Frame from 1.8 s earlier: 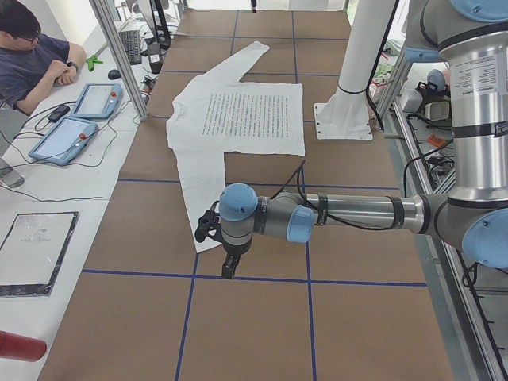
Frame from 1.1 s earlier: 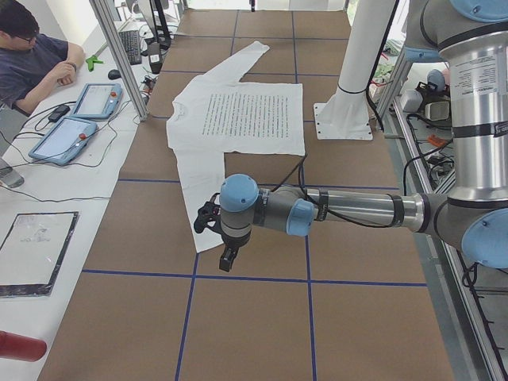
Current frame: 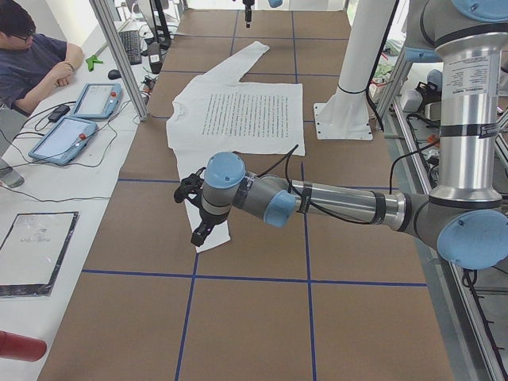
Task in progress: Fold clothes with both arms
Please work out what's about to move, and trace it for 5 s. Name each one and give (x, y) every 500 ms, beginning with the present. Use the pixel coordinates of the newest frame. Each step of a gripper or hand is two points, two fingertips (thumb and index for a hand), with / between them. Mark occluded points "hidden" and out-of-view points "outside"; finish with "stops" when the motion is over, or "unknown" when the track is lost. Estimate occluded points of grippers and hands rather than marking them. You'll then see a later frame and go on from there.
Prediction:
robot's right gripper: (247, 26)/(246, 20) (259, 39)/(259, 33) (263, 43)/(264, 37) (264, 47)/(265, 41) (265, 49)/(266, 43) (265, 49)/(265, 46) (258, 50)/(259, 50) (241, 43)/(241, 43) (220, 38)/(220, 38) (214, 51)/(214, 51) (214, 75)/(214, 75)

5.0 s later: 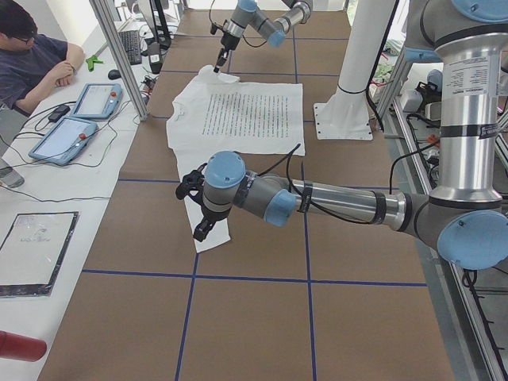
hand on the left: (68, 64)/(74, 69) (71, 66)/(76, 71) (73, 68)/(78, 74) (75, 69)/(80, 76) stops
hand on the right: (59, 78)/(56, 84) (52, 54)/(50, 56) (46, 29)/(44, 27) (41, 11)/(39, 6) (39, 9)/(35, 4) (37, 8)/(33, 2) (38, 7)/(33, 2) (40, 5)/(34, 1) stops
robot's right gripper: (214, 76)/(214, 76) (218, 97)/(218, 97) (224, 119)/(224, 117) (223, 122)/(223, 110) (219, 119)/(219, 108) (220, 121)/(220, 111) (220, 123)/(220, 113) (220, 122)/(220, 120) (216, 125)/(216, 123) (214, 129)/(215, 120) (212, 128)/(214, 117)

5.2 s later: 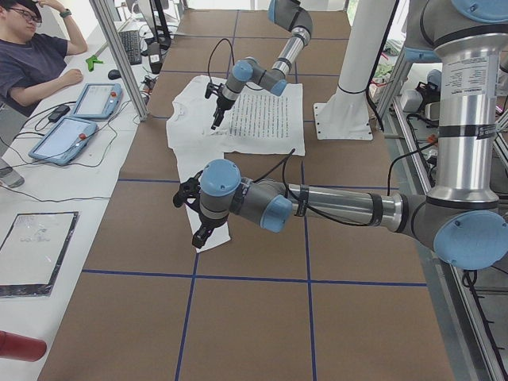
white long-sleeved printed shirt: (226, 137) (226, 137) (226, 137) (226, 137) (226, 137) (226, 137) (226, 137) (227, 134) (228, 131) (230, 126) (232, 122)
robot's left gripper: (199, 244)/(216, 221) (193, 252)/(207, 228) (201, 257)/(205, 232) (215, 256)/(217, 233) (224, 248)/(227, 228) (226, 242)/(228, 229) (226, 242)/(228, 231) (225, 231)/(226, 230) (218, 189)/(218, 188) (212, 131)/(211, 130) (212, 93)/(212, 92)
robot's right gripper: (211, 126)/(213, 115) (210, 102)/(212, 90) (215, 60)/(214, 50) (220, 47)/(218, 38) stops

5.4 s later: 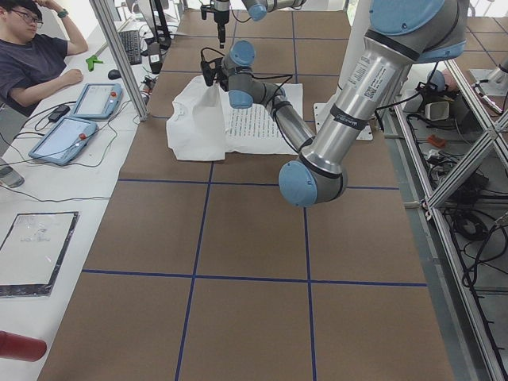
hand on the left: (78, 71)/(83, 76) (78, 71)/(83, 76) (78, 71)/(83, 76) (78, 71)/(83, 76) (78, 70)/(82, 76) (77, 67)/(82, 73) (79, 65)/(84, 71) (84, 63)/(89, 69) (89, 62)/(95, 67) (93, 61)/(99, 66) (93, 61)/(99, 66)
hand on the right: (40, 5)/(34, 1) (40, 5)/(34, 1) (40, 5)/(34, 1) (39, 6)/(32, 2) (35, 13)/(29, 9) (34, 27)/(29, 24) (33, 37)/(29, 35) stops
robot's left gripper: (217, 82)/(217, 82) (225, 76)/(225, 76) (234, 78)/(234, 78) (241, 86)/(241, 85) (244, 88)/(243, 84) (249, 99)/(248, 84) (235, 115)/(239, 98) (227, 125)/(234, 108) stops
robot's right gripper: (222, 48)/(220, 39) (222, 48)/(220, 39) (222, 48)/(221, 39) (223, 49)/(221, 40) (223, 51)/(222, 41) (226, 59)/(225, 49) (219, 83)/(220, 72) (215, 107)/(217, 95) (225, 109)/(226, 95) (228, 108)/(228, 93) (231, 99)/(229, 83)

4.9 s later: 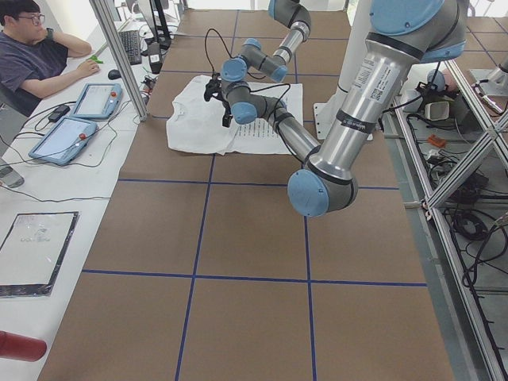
robot's left gripper: (227, 125)/(234, 108) (227, 125)/(234, 108) (228, 125)/(234, 108) (228, 126)/(234, 109) (227, 127)/(234, 110) (227, 127)/(234, 110) (227, 126)/(234, 109) (229, 126)/(235, 108) (253, 134)/(257, 116) (287, 145)/(288, 129) (300, 155)/(299, 140)
robot's right gripper: (230, 102)/(229, 86) (228, 88)/(224, 72) (223, 96)/(221, 81) (231, 108)/(230, 93) (232, 105)/(231, 90) (232, 94)/(229, 78) (227, 84)/(222, 69) (236, 82)/(232, 69) (255, 76)/(254, 66) (278, 77)/(278, 68) (284, 80)/(283, 70)

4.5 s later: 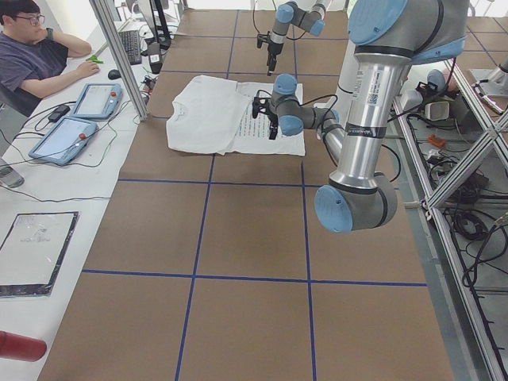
robot's left gripper: (286, 145)/(287, 128) (300, 155)/(299, 140) (302, 157)/(302, 147) (302, 153)/(302, 151) (300, 148)/(300, 148) (295, 136)/(295, 136) (294, 133)/(294, 133) stops
robot's right gripper: (278, 77)/(277, 68) (284, 79)/(283, 70) (284, 80)/(283, 70) (284, 80)/(283, 71) (284, 80)/(283, 71) (287, 80)/(287, 72) (293, 83)/(292, 76) (297, 86)/(297, 80) stops

